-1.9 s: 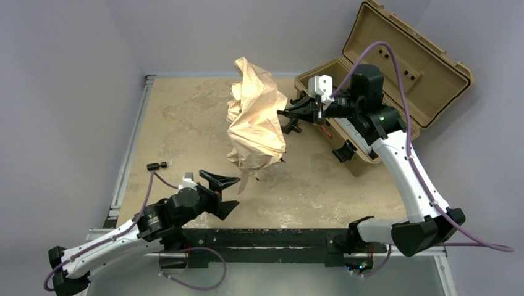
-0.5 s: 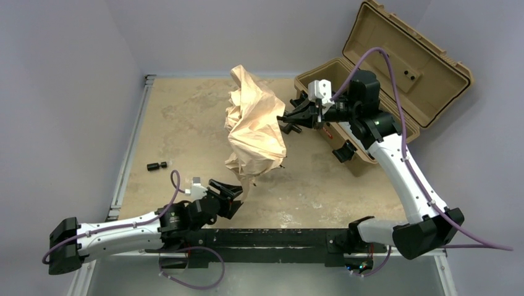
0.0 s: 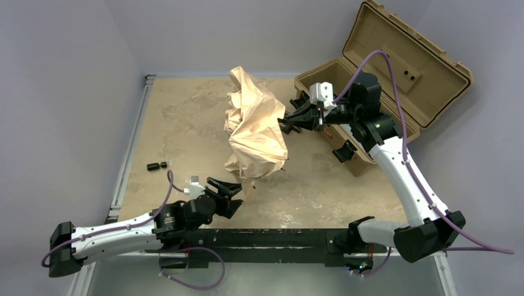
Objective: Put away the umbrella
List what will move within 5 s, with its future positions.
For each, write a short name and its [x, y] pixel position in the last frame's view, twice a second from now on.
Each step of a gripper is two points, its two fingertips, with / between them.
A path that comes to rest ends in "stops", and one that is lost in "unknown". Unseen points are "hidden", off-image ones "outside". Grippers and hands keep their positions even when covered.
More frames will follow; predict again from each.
beige folding umbrella: [257, 129] [255, 127] [253, 119] [255, 122] [257, 128] [257, 125] [259, 132] [260, 144] [260, 159] [266, 172] [268, 177]
robot's left gripper: [242, 199]/[244, 185] [238, 209]/[243, 192] [240, 198]/[244, 181] [244, 189]/[246, 174] [241, 184]/[242, 177] [242, 180]/[242, 179] [224, 185]/[224, 185] [223, 181]/[223, 180] [232, 165]/[232, 164] [244, 152]/[244, 151] [249, 150]/[249, 150]
robot's right gripper: [284, 120]/[284, 118] [282, 117]/[282, 115] [279, 109]/[279, 107] [280, 112]/[280, 110] [283, 119]/[283, 117] [283, 117]/[283, 115] [285, 121]/[285, 119] [287, 137]/[286, 135] [287, 155]/[287, 153] [293, 175]/[292, 173] [294, 183]/[293, 182]

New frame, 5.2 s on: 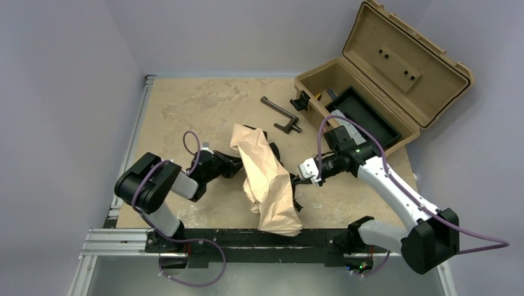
beige folding umbrella: [269, 180] [273, 181] [273, 182] [272, 182] [270, 179] [268, 175] [272, 181] [276, 186] [275, 190] [276, 197] [276, 198]
robot's left gripper: [247, 159]/[247, 159] [244, 162]/[244, 162] [243, 165]/[243, 164] [234, 169]/[235, 168] [232, 174]/[232, 174] [230, 175]/[231, 174] [231, 173]/[231, 173] [239, 159]/[239, 159] [245, 155]/[245, 155] [249, 133]/[249, 133] [247, 133]/[247, 133]
robot's right gripper: [292, 183]/[291, 181] [298, 183]/[295, 170] [272, 160]/[264, 135] [253, 162]/[246, 141] [247, 160]/[247, 141] [245, 154]/[245, 153] [250, 155]/[250, 154] [260, 170]/[260, 169] [257, 182]/[257, 181] [264, 190]/[263, 189] [261, 188]/[261, 187]

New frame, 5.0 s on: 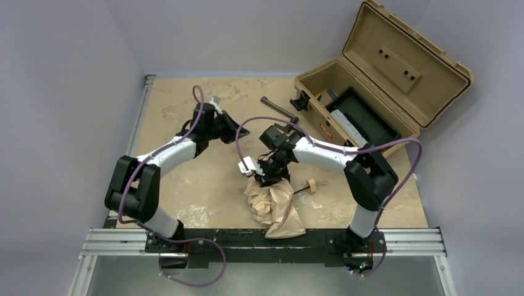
beige folding umbrella: [276, 198] [277, 198] [278, 198] [279, 199] [279, 199] [278, 196] [275, 180] [277, 179] [277, 175] stops
robot's left gripper: [248, 132]/[248, 132] [246, 158]/[251, 155] [246, 166]/[252, 163] [240, 156]/[246, 154] [252, 170]/[258, 168] [261, 178]/[264, 178] [265, 169]/[266, 169] [259, 169]/[263, 168] [252, 153]/[261, 151] [259, 165]/[263, 164] [265, 173]/[266, 173]
robot's right gripper: [261, 188]/[260, 187] [267, 189]/[267, 188] [271, 198]/[266, 186] [266, 184]/[258, 163] [292, 219]/[275, 195] [288, 219]/[273, 198] [270, 184]/[268, 177] [271, 186]/[264, 161] [279, 206]/[269, 180] [282, 210]/[273, 186] [272, 197]/[267, 173]

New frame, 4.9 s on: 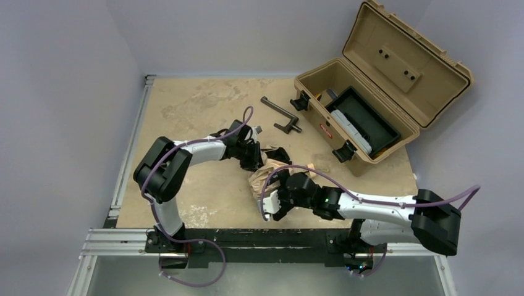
robot's left gripper: [265, 172]/[266, 172] [269, 175]/[270, 175] [265, 175]/[268, 174] [239, 163]/[250, 162] [244, 187]/[258, 192] [256, 182]/[267, 186] [267, 189]/[268, 190] [273, 193]/[273, 193] [273, 194]/[273, 194] [268, 191]/[268, 191] [266, 190]/[267, 189]
robot's right gripper: [274, 197]/[269, 174] [270, 191]/[266, 169] [271, 184]/[269, 178] [275, 187]/[272, 182] [273, 190]/[269, 185] [274, 193]/[270, 187] [276, 193]/[272, 186] [283, 199]/[275, 183] [284, 200]/[274, 181] [280, 197]/[271, 178] [279, 195]/[271, 175]

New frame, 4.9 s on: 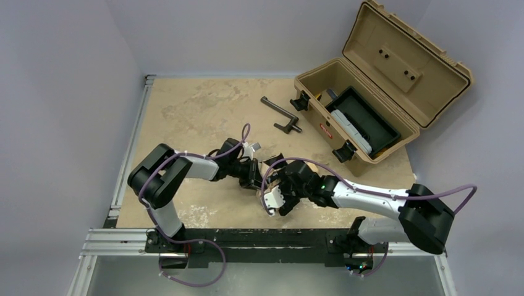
beige folding umbrella: [282, 178] [280, 178] [278, 178] [274, 178] [271, 177] [269, 176] [269, 175] [272, 174] [274, 173] [278, 171] [286, 170]
robot's left gripper: [267, 190]/[267, 190] [266, 190]/[267, 190] [269, 192]/[270, 192] [263, 191]/[269, 187] [243, 181]/[251, 179] [225, 179]/[239, 187] [239, 189]/[252, 206] [253, 179]/[262, 203] [258, 171]/[266, 193] [264, 175]/[271, 191] [275, 182]/[279, 189]
robot's right gripper: [279, 196]/[271, 175] [277, 197]/[268, 176] [277, 198]/[267, 177] [275, 195]/[269, 182] [267, 190]/[263, 179] [264, 187]/[261, 177] [264, 185]/[261, 176] [266, 184]/[264, 175] [268, 185]/[264, 176] [270, 185]/[266, 176] [280, 188]/[274, 173]

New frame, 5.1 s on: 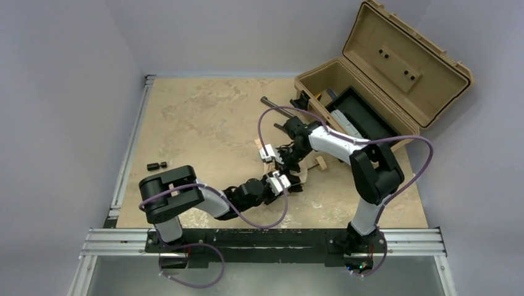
robot's left gripper: [277, 183]/[281, 190] [282, 185]/[286, 192] [285, 186]/[289, 191] [289, 187]/[292, 190] [284, 184]/[287, 186] [255, 183]/[263, 187] [253, 193]/[260, 208] [266, 177]/[272, 194] [270, 173]/[276, 190] [275, 182]/[277, 187] [280, 185]/[283, 189]
robot's right gripper: [283, 187]/[276, 171] [294, 178]/[287, 161] [300, 177]/[291, 150] [302, 191]/[290, 168] [294, 183]/[292, 176] [288, 181]/[285, 175] [282, 184]/[281, 179] [280, 187]/[279, 182] [280, 189]/[278, 184] [281, 189]/[279, 183] [296, 176]/[292, 161]

